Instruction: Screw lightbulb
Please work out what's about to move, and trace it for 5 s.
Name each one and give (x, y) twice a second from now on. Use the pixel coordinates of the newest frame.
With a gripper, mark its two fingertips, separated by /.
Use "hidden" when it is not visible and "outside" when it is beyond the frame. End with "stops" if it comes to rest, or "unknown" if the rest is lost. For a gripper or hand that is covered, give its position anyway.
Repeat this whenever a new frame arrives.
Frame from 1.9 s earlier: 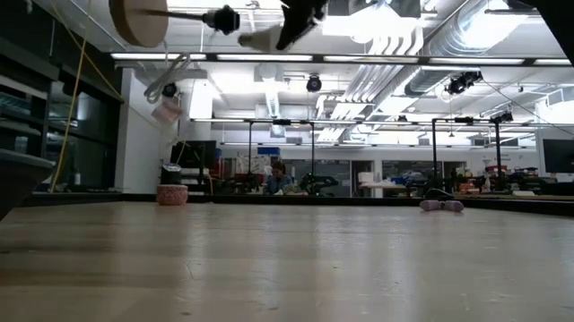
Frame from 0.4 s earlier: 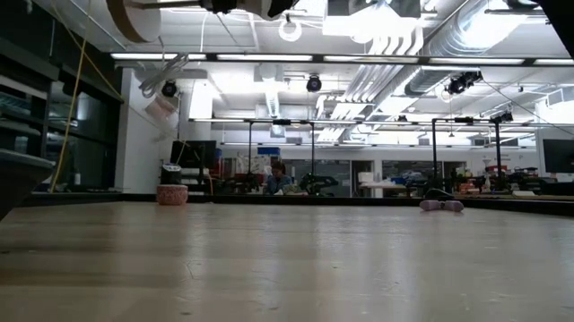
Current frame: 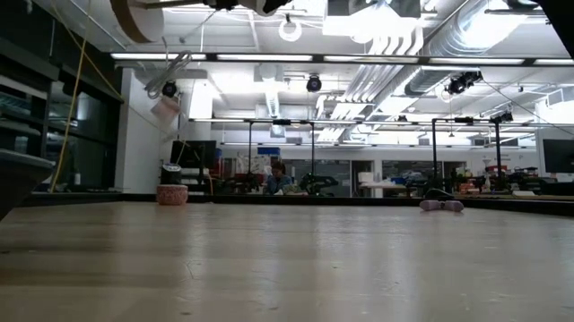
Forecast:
lamp with round wooden base: (163, 6) (168, 4) (171, 4) (172, 5) (174, 5) (175, 6) (177, 6) (178, 6) (180, 7) stops
white lightbulb: (257, 1) (263, 4) (267, 6) (268, 12) (270, 10) (271, 11) (273, 13) (274, 16) (275, 19) stops
robot's right gripper: (266, 8)/(274, 1) (269, 11)/(277, 4) (272, 16)/(280, 9) (270, 21)/(278, 15) (268, 24)/(277, 22) (273, 19)/(281, 19) (273, 21)/(282, 22) (272, 22)/(280, 26) (273, 23)/(281, 30) (275, 23)/(282, 33) (274, 18)/(282, 33)

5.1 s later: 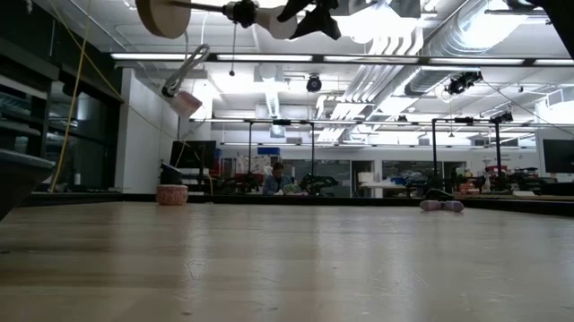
lamp with round wooden base: (184, 9) (189, 5) (192, 4) (195, 4) (193, 4) (185, 4) (173, 3) (167, 3) (168, 5) (155, 3) (149, 2)
white lightbulb: (277, 21) (283, 16) (285, 12) (289, 2) hidden hidden hidden hidden hidden hidden hidden
robot's right gripper: (274, 17)/(281, 32) (281, 11)/(286, 30) (285, 2)/(291, 23) outside/(295, 10) outside outside/(284, 1) outside/(277, 0) outside outside outside outside

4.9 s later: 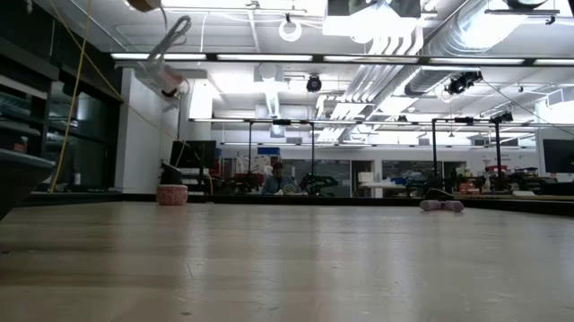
lamp with round wooden base: (148, 3) (152, 2) (157, 2) (162, 1) (170, 0) hidden hidden hidden hidden hidden hidden

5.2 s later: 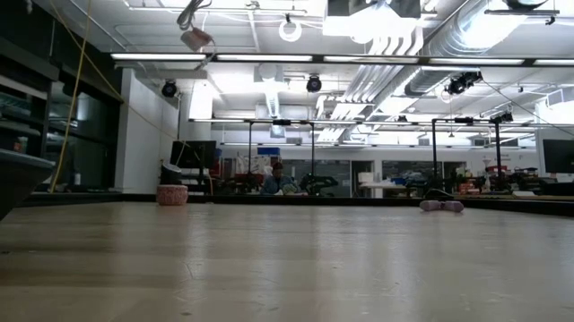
lamp with round wooden base: hidden hidden hidden hidden hidden hidden hidden hidden hidden (287, 72) (284, 114)
robot's left gripper: outside outside outside outside outside outside outside outside (182, 2)/outside (246, 58)/(247, 45) (265, 161)/(270, 149)

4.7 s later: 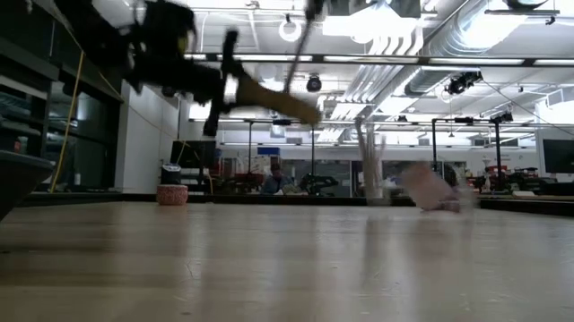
lamp with round wooden base: (287, 72) (283, 143) (266, 149) (251, 150) (250, 132) (240, 94) (222, 61) (194, 23) (187, 14) stops
white lightbulb: hidden (348, 55) (325, 58) (305, 60) (293, 36) hidden (300, 22) (277, 10) (270, 5) stops
robot's left gripper: (269, 97)/(271, 84) (256, 177)/(262, 165) (233, 183)/(238, 171) (222, 185)/(228, 173) (223, 178)/(228, 166) (221, 116)/(222, 104) (206, 70)/(212, 63) (174, 0)/outside outside stops
robot's right gripper: outside outside outside/(395, 2) (343, 105)/(360, 129) (335, 105)/(354, 137) outside/(364, 37) outside/(358, 9) (325, 3)/(321, 36) outside/(279, 14) stops

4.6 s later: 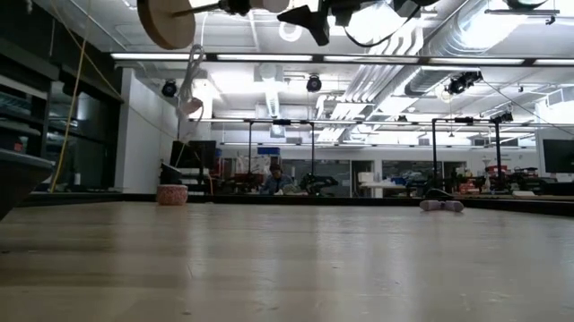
lamp with round wooden base: (186, 13) (188, 14) (190, 14) (190, 17) (188, 29) (185, 46) (183, 62) (182, 71) (179, 61) (171, 46) (182, 39)
white lightbulb: (269, 1) (272, 1) (275, 0) (275, 1) (273, 10) (275, 28) (278, 42) (280, 46) (279, 29) (276, 14) hidden
robot's left gripper: outside outside outside outside (169, 18)/(177, 14) (172, 35)/(180, 32) (170, 52)/(178, 49) (166, 63)/(175, 59) (163, 63)/(173, 58) (143, 51)/(152, 44) (163, 37)/(170, 29)
robot's right gripper: outside/(278, 19) outside/(278, 18) outside/(279, 15) outside/(279, 10) outside/(279, 21) (275, 13)/(281, 33) (280, 41)/(284, 43) (285, 53)/(282, 38) (284, 40)/(280, 20) (289, 19)/outside outside

